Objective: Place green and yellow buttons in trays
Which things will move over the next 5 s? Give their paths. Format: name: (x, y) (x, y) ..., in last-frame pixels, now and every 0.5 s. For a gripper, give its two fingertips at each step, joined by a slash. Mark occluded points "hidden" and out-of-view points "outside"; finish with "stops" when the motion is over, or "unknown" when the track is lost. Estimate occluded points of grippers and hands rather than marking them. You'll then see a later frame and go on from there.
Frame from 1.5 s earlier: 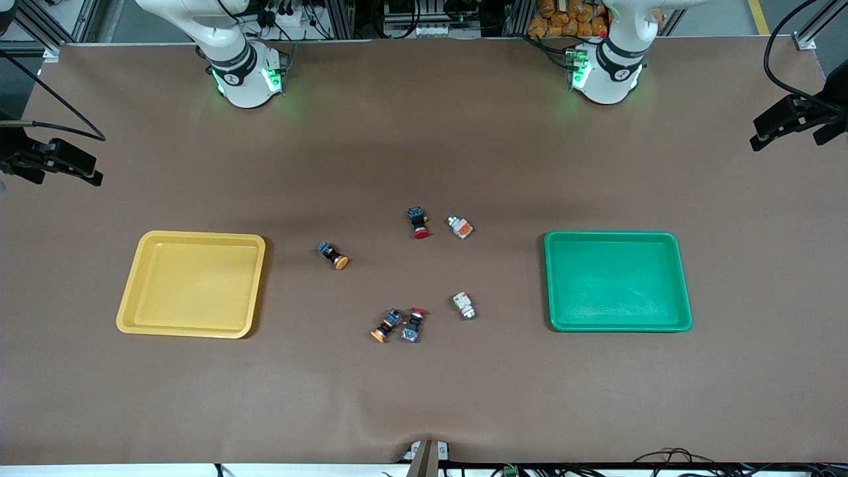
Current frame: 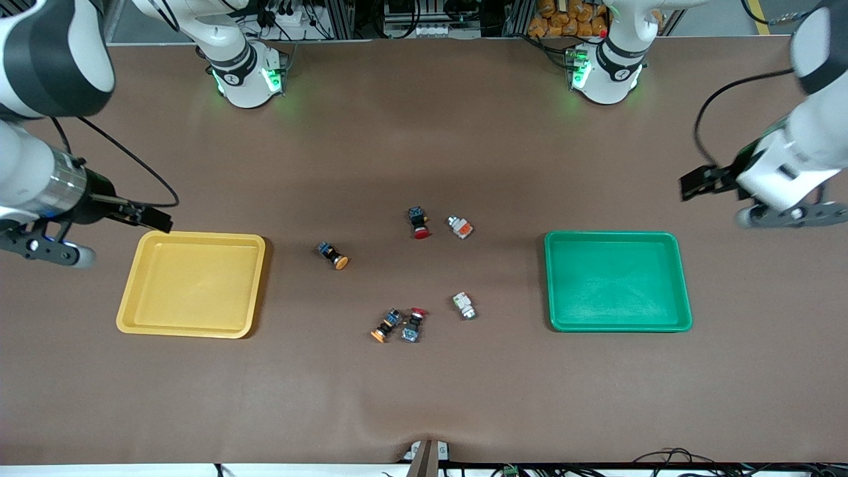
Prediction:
robot's left gripper: (684, 198)/(735, 196) (583, 234)/(627, 230) (536, 266)/(576, 261) (486, 287)/(522, 280) (454, 303)/(488, 297) (448, 303)/(482, 297) (448, 302)/(480, 297) (454, 302)/(466, 301) (490, 311)/(502, 308) (547, 297)/(560, 294) (593, 283)/(606, 280)
robot's right gripper: (120, 215)/(168, 227) (146, 221)/(186, 245) (175, 233)/(208, 265) (217, 265)/(238, 302) (301, 276)/(313, 315) (355, 290)/(374, 320) (355, 303)/(378, 327) (371, 305)/(395, 327) (373, 310)/(395, 331) (379, 313)/(395, 328) (389, 317)/(398, 324)

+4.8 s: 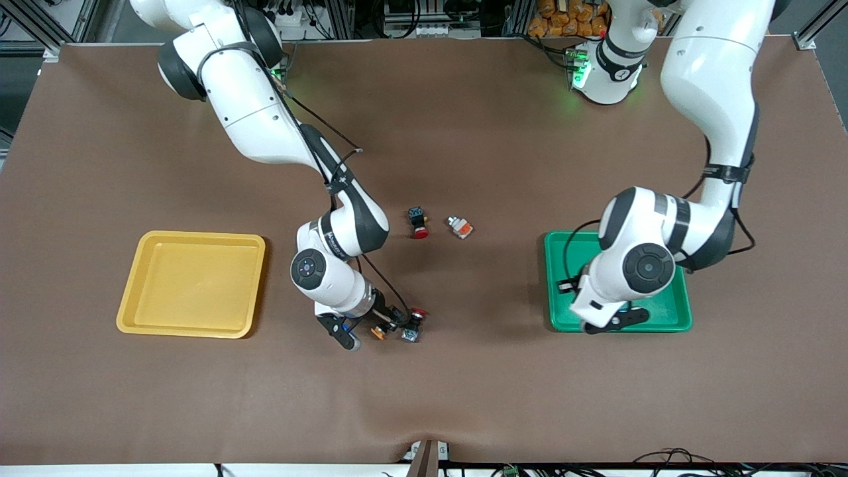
yellow push button with black body: (386, 325) (341, 343) (242, 323) (213, 288) hidden (203, 269) (203, 269) (203, 269) (203, 269) (203, 269) hidden
yellow push button with black body: hidden (334, 256) (334, 256) (334, 256) (334, 256) (334, 256) (334, 256) (334, 256) (334, 256) (334, 256) (270, 269)
robot's left gripper: (572, 286)/(585, 283) (622, 278)/(634, 274) (624, 280)/(640, 275) (628, 287)/(664, 276) (601, 277)/(638, 266) (550, 263)/(585, 250) (521, 250)/(554, 234) (475, 236)/(506, 218) (450, 239)/(477, 219) (445, 240)/(470, 220) (451, 235)/(465, 224)
robot's right gripper: (390, 316)/(398, 323) (351, 331)/(359, 339) (242, 312)/(253, 318) (171, 278)/(189, 286) (232, 272)/(265, 282) (290, 255)/(320, 270) (311, 250)/(339, 267) (312, 247)/(339, 264) (317, 244)/(344, 261) (323, 246)/(345, 259) (271, 260)/(294, 273)

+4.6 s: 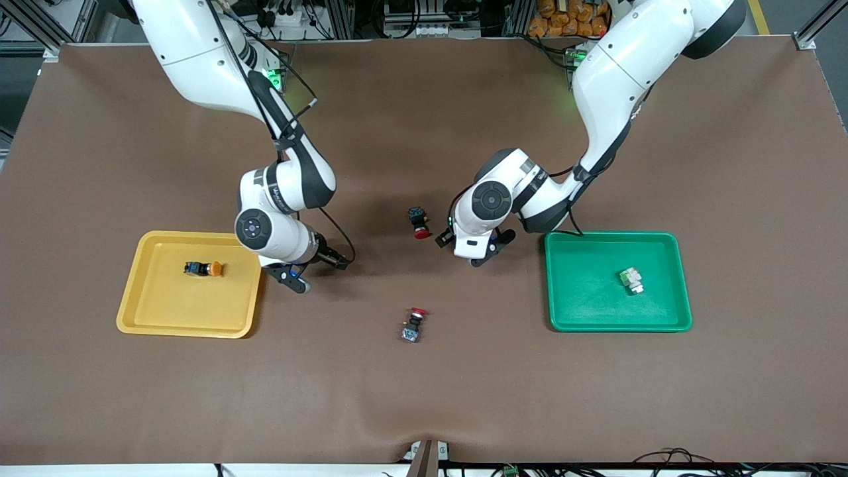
yellow push button with black body: (334, 256) (254, 273) (190, 287) (193, 322) (207, 315) stops
white button with orange block: hidden (457, 231) (470, 241) (528, 267) (574, 280) (599, 284) (604, 297) stops
robot's left gripper: (445, 239)/(469, 220) (453, 235)/(464, 226) (467, 249)/(478, 239) (523, 276)/(535, 265) (572, 289)/(584, 279) (599, 293)/(611, 283) (594, 299)/(621, 277) (640, 291)/(676, 269) (714, 227)/(761, 207) (725, 179)/(781, 163) (729, 171)/(787, 162)
robot's right gripper: (321, 247)/(343, 261) (249, 263)/(273, 276) (173, 285)/(200, 290) (147, 298)/(183, 299) (112, 284)/(156, 282) (79, 246)/(125, 243) (52, 202)/(101, 197) (40, 173)/(89, 171) (37, 158)/(88, 160) (22, 157)/(77, 158) (21, 162)/(75, 163)

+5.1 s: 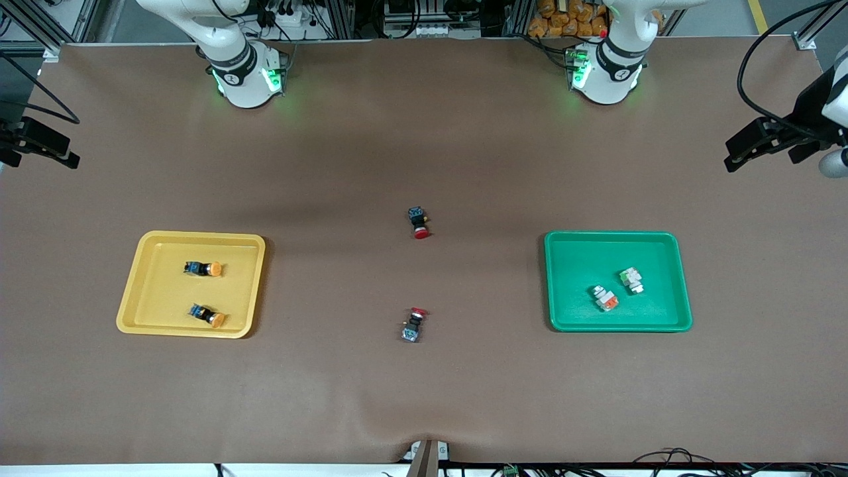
robot's left gripper: (730, 169)/(788, 160) (729, 157)/(788, 151) (720, 144)/(778, 138) (711, 143)/(769, 140) (699, 148)/(756, 146) (693, 154)/(751, 152) (698, 150)/(756, 149) (713, 148)/(770, 146) (709, 166)/(766, 162) (707, 170)/(763, 165) (713, 161)/(771, 158)

